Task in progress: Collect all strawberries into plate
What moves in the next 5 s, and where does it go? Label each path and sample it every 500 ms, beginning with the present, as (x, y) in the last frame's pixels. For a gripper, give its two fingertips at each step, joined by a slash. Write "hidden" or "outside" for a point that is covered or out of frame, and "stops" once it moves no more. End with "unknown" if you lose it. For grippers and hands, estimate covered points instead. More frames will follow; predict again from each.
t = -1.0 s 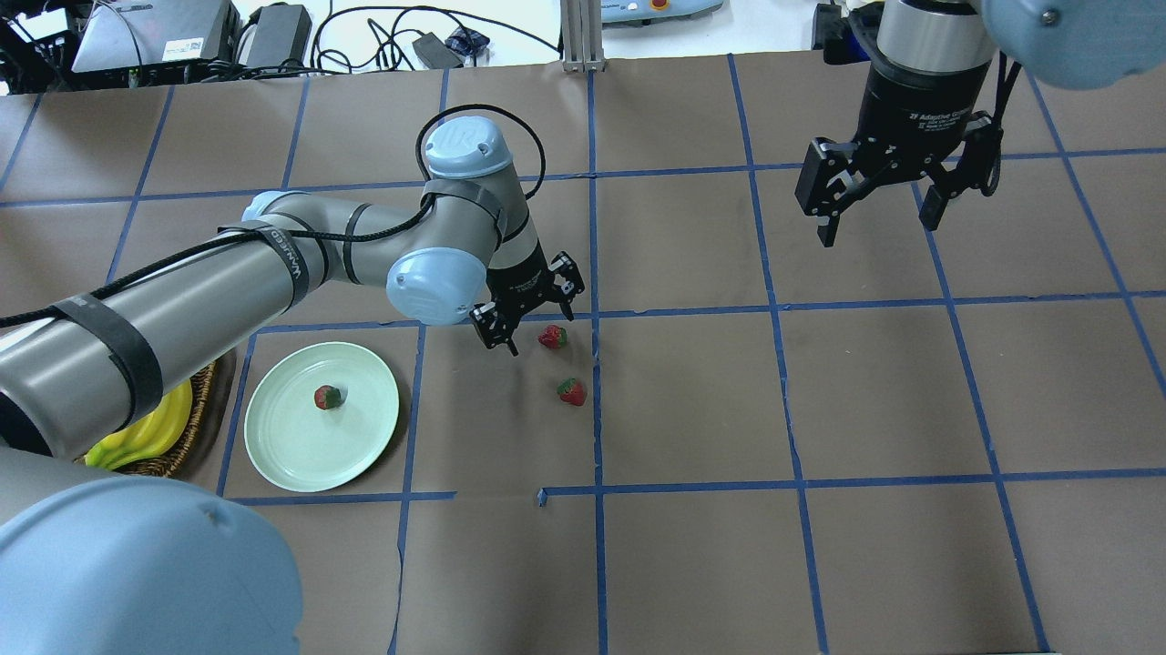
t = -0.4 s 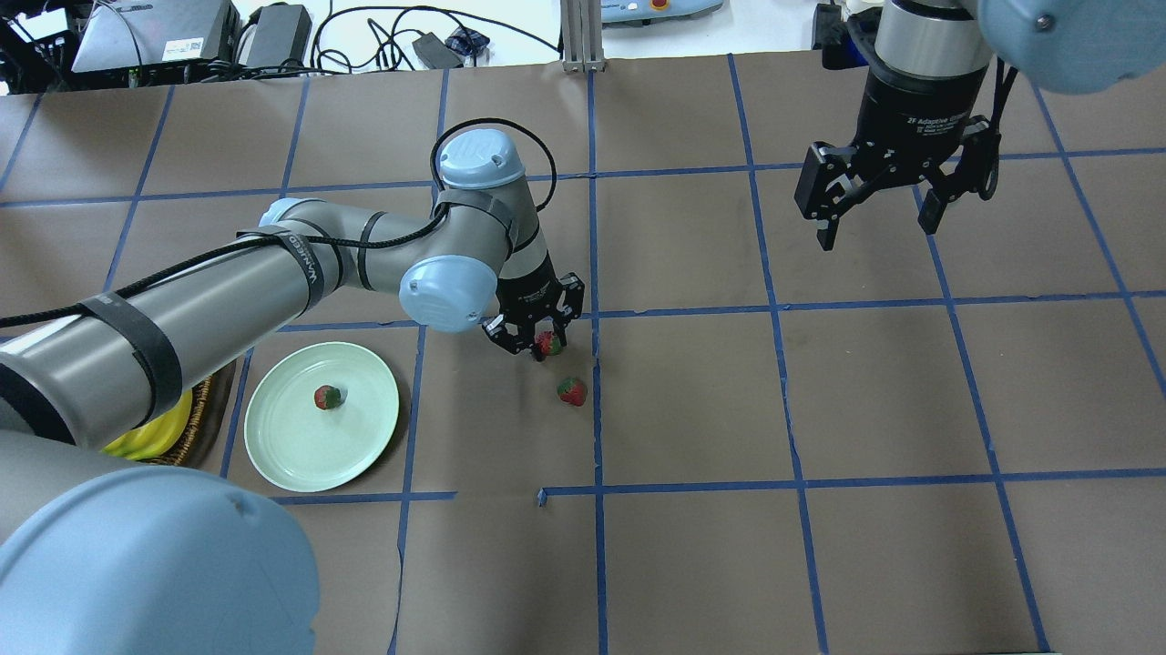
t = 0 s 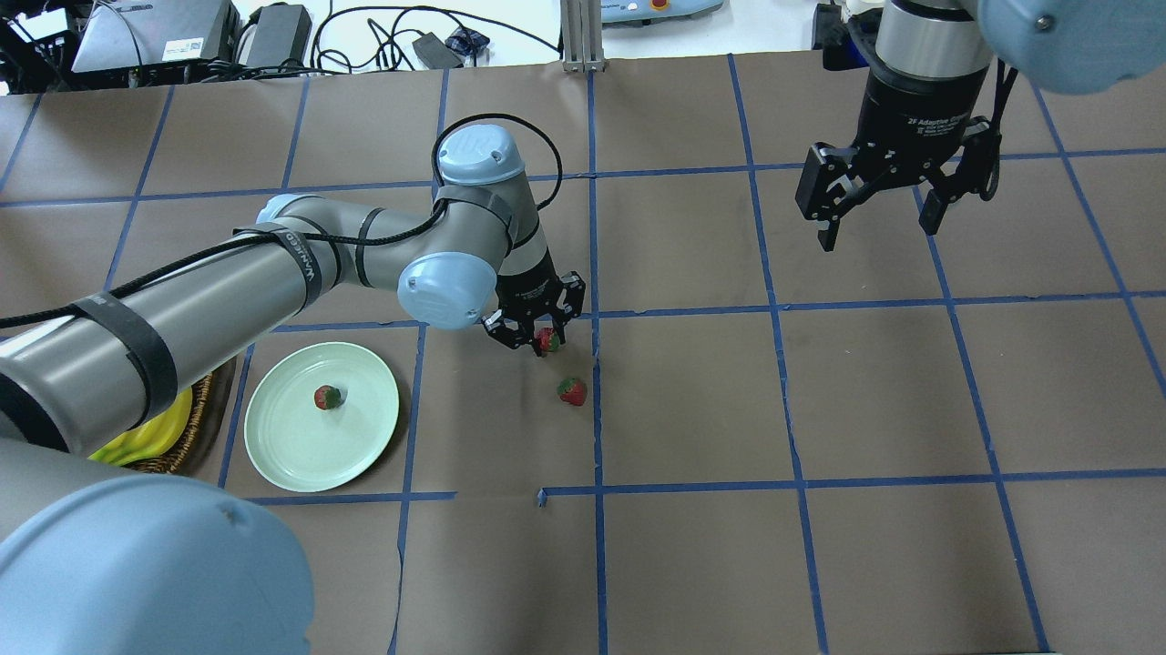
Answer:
red strawberry: (548, 340) (490, 336) (422, 344) (362, 374) (356, 391) stops
robot's left gripper: (538, 351)/(558, 340) (495, 335)/(518, 327) (409, 352)/(434, 351) (346, 382)/(371, 386) (334, 394)/(369, 402) (340, 352)/(404, 362) (416, 350)/(483, 350) (504, 373)/(566, 358) (549, 392)/(602, 370) (548, 402)/(597, 384) (552, 407)/(592, 393)

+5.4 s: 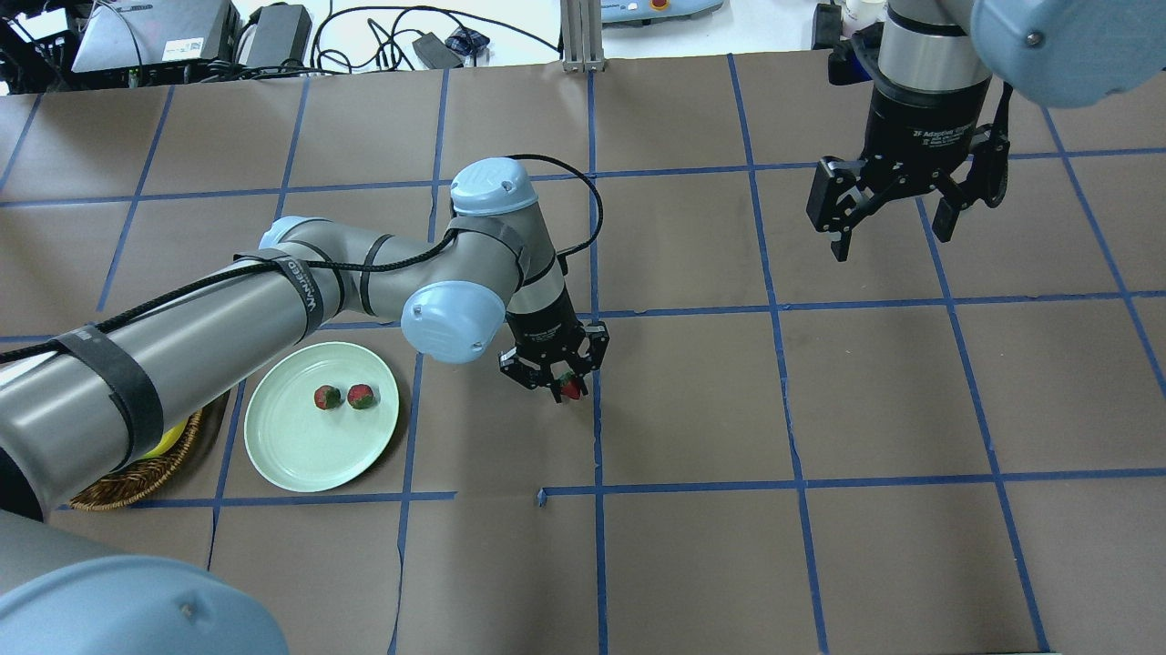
red strawberry: (570, 388) (508, 363) (445, 379) (381, 400) (324, 419) (289, 419) (293, 388) (304, 378) stops
robot's left gripper: (559, 398)/(581, 391) (506, 370)/(529, 366) (394, 379)/(418, 381) (330, 404)/(351, 411) (311, 404)/(359, 419) (301, 347)/(367, 367) (318, 278)/(396, 288) (330, 269)/(416, 279) (310, 278)/(400, 286) (272, 284)/(367, 294) (295, 271)/(388, 274)
robot's right gripper: (842, 254)/(936, 237) (842, 254)/(936, 236) (839, 255)/(932, 238) (839, 258)/(932, 241) (838, 258)/(930, 242) (837, 258)/(930, 242) (840, 245)/(935, 230) (835, 230)/(934, 219) (826, 219)/(923, 209) (809, 205)/(904, 198) (807, 206)/(903, 199)

